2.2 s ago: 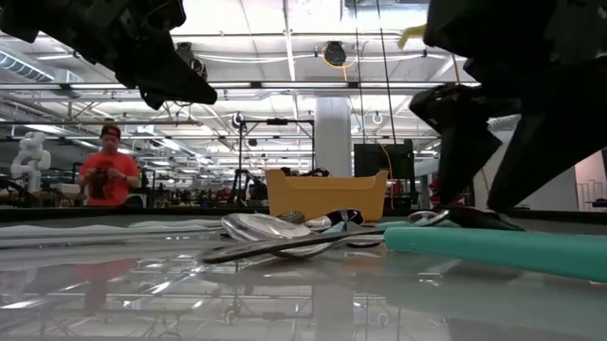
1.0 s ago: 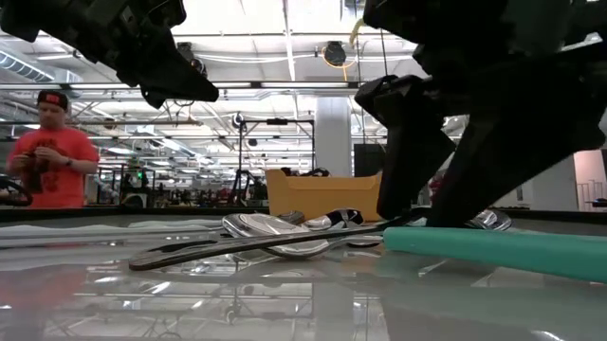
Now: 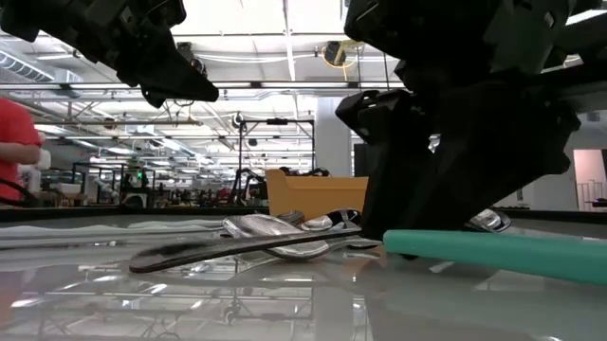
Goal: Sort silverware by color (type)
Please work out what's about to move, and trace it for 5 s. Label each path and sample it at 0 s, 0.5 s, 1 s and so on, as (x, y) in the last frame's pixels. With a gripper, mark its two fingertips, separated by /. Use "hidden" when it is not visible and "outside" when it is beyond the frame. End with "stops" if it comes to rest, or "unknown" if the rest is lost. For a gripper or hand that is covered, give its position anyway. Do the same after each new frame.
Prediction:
silver metal spoon: (318, 237) (330, 236) (408, 45) (550, 5) (555, 2) hidden hidden hidden hidden hidden hidden
robot's left gripper: (220, 96)/(219, 94) (219, 98)/(218, 95) (224, 87)/(224, 84) (248, 71)/(248, 67) (362, 47)/(363, 42) outside outside outside outside outside outside
robot's right gripper: (389, 283)/(361, 267) (376, 269)/(374, 267) (433, 108)/(430, 109) outside outside outside outside outside outside outside outside

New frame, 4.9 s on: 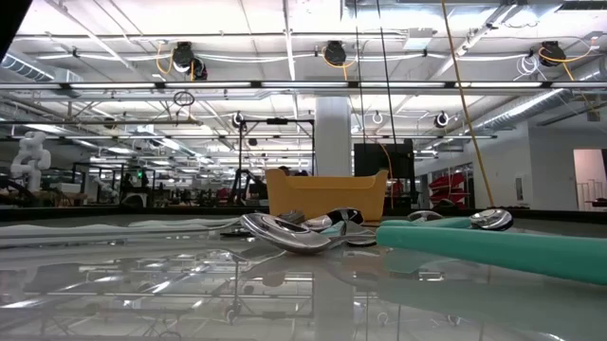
silver metal spoon: hidden hidden hidden hidden (531, 0) (520, 3) (510, 5) (528, 4) (567, 7) (589, 9) (588, 8)
robot's left gripper: outside outside outside outside outside outside (489, 9)/(490, 9) (507, 10)/outside (516, 4)/outside outside outside

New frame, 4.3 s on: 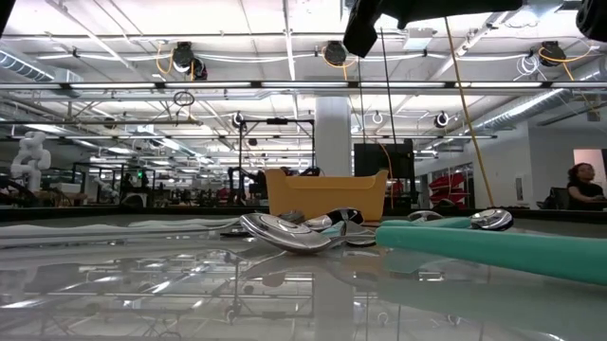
robot's left gripper: outside outside outside outside outside outside (507, 27)/outside (449, 107)/(482, 95) (408, 150)/(434, 146) (417, 172)/(442, 172) (424, 207)/(451, 207)
robot's right gripper: outside outside outside outside outside outside outside outside (602, 5)/(579, 16) (582, 10)/(563, 21) (579, 6)/(560, 17)

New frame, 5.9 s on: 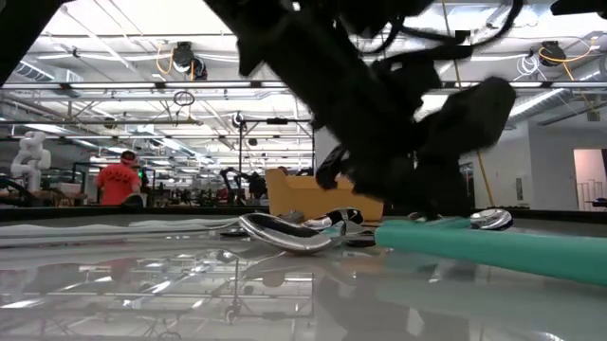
teal-handled spoon: (446, 224) (449, 224) (457, 224) (460, 224) (457, 224) (465, 157) (463, 61) hidden hidden hidden hidden
robot's left gripper: (434, 210)/(464, 208) (442, 220)/(473, 218) (462, 201)/(496, 198) (462, 208)/(497, 211) (470, 230)/(488, 233) (483, 162)/(492, 162) (520, 69)/(531, 66) outside outside outside outside
robot's right gripper: (558, 15)/(544, 24) (558, 16)/(544, 24) (558, 16)/(544, 24) (558, 16)/(544, 24) (556, 18)/(542, 25) (557, 17)/(543, 25) outside outside outside outside outside

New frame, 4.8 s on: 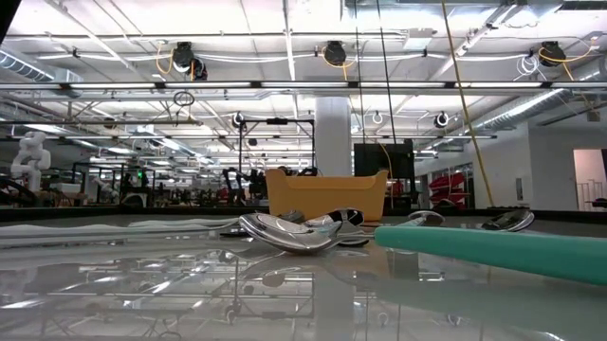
teal-handled spoon: hidden hidden (446, 0) (422, 0) (417, 1) (422, 1) (375, 50) hidden hidden hidden (135, 5)
robot's left gripper: outside outside outside (402, 51)/(431, 33) (376, 57)/(401, 37) (381, 56)/(396, 43) (291, 80)/(300, 76) outside outside (202, 26)/(200, 23) outside

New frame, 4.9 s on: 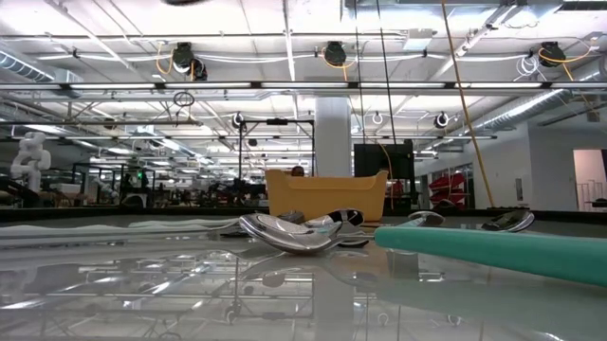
teal-handled spoon: (171, 0) (14, 21) hidden hidden hidden hidden hidden hidden hidden hidden hidden
robot's left gripper: outside outside outside outside outside outside outside outside outside (95, 61)/(103, 56) (222, 83)/(234, 79)
robot's right gripper: outside outside outside outside outside outside outside outside outside outside (550, 114)/(520, 108)

